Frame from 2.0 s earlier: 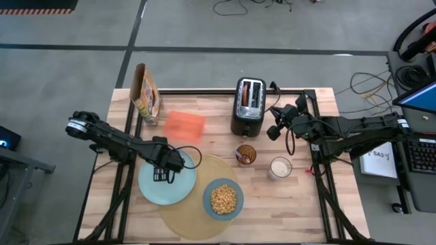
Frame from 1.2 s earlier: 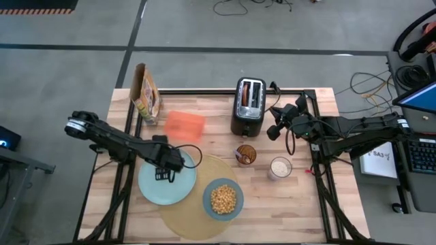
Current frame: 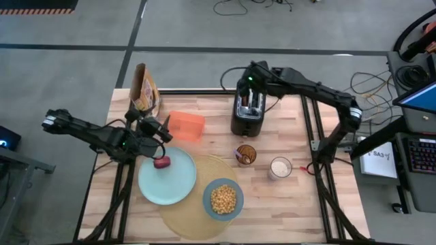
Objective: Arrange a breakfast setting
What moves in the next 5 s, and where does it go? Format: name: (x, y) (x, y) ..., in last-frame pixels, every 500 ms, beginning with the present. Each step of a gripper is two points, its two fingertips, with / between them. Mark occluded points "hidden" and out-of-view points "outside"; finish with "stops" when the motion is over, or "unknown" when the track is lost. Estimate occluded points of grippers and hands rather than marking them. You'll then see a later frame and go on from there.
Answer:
robot's right gripper: (254, 80)/(255, 79) (247, 76)/(249, 76) (245, 84)/(253, 82) (242, 83)/(249, 81) (239, 86)/(245, 85) (241, 85)/(242, 85) (242, 84)/(242, 84) (244, 82)/(244, 82) (239, 88)/(244, 86) (240, 87)/(241, 87) (245, 82)/(245, 82)

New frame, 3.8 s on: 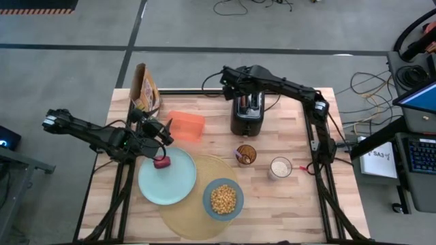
bagel half: (245, 95) (245, 93) (245, 92) (245, 91) hidden (185, 165) (183, 169) (181, 173) (179, 178) stops
robot's left gripper: (160, 108)/(171, 118) (160, 108)/(171, 118) (160, 108)/(171, 118) (159, 107)/(171, 117) (157, 106)/(169, 115) (153, 122)/(163, 135) (152, 128)/(162, 142) stops
robot's right gripper: (240, 86)/(244, 85) (239, 87)/(242, 87) (242, 85)/(243, 85) (248, 77)/(248, 77) (228, 100)/(228, 100) (182, 163)/(182, 163) (175, 171)/(175, 171) (174, 173)/(174, 170) (174, 173)/(175, 166) (198, 156)/(200, 151) (219, 157)/(221, 153)

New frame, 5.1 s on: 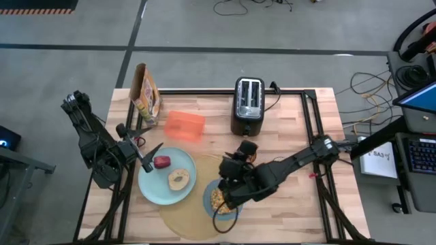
robot's right gripper: (223, 156)/(225, 153) (235, 151)/(235, 150) (242, 147)/(243, 146) (233, 155)/(237, 147) (228, 152)/(233, 145) (229, 151)/(231, 148) (231, 150)/(231, 149) (231, 150)/(231, 150) (232, 149)/(232, 148) stops

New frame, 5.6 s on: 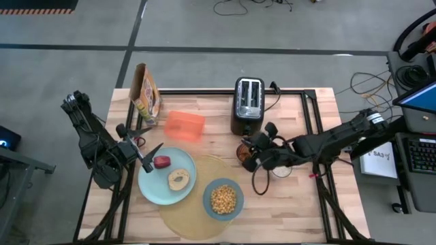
metal spoon: hidden (215, 165) (206, 170) (198, 174) hidden hidden hidden hidden hidden (210, 175) (210, 175)
robot's left gripper: (152, 128)/(162, 142) (152, 128)/(162, 142) (152, 128)/(162, 142) (152, 128)/(162, 142) (153, 128)/(162, 142) (153, 128)/(162, 142) (153, 128)/(162, 142) (153, 128)/(162, 142) (154, 130)/(164, 144) (171, 166)/(171, 182) (174, 169)/(174, 171)
robot's right gripper: (241, 140)/(242, 139) (237, 139)/(237, 138) (203, 173)/(203, 171) (186, 181)/(186, 180) (184, 183)/(184, 182) (185, 185)/(185, 179) (187, 183)/(187, 177) (195, 180)/(195, 175) (223, 164)/(223, 160) (254, 152)/(254, 148) (272, 138)/(272, 135)

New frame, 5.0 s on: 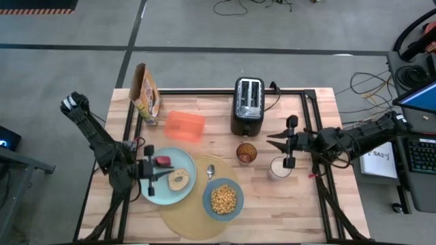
robot's left gripper: (174, 169)/(174, 171) (172, 154)/(172, 154) (169, 149)/(169, 149) (169, 145)/(169, 145) (169, 144)/(169, 144) (169, 144)/(169, 144) (169, 144)/(169, 144) (169, 140)/(169, 140) stops
robot's right gripper: (272, 138)/(272, 135) (273, 132)/(273, 129) (276, 129)/(277, 126) (283, 126)/(284, 123) (284, 130)/(285, 127) (281, 128)/(282, 125) (280, 127)/(281, 125) (281, 123)/(282, 121) stops

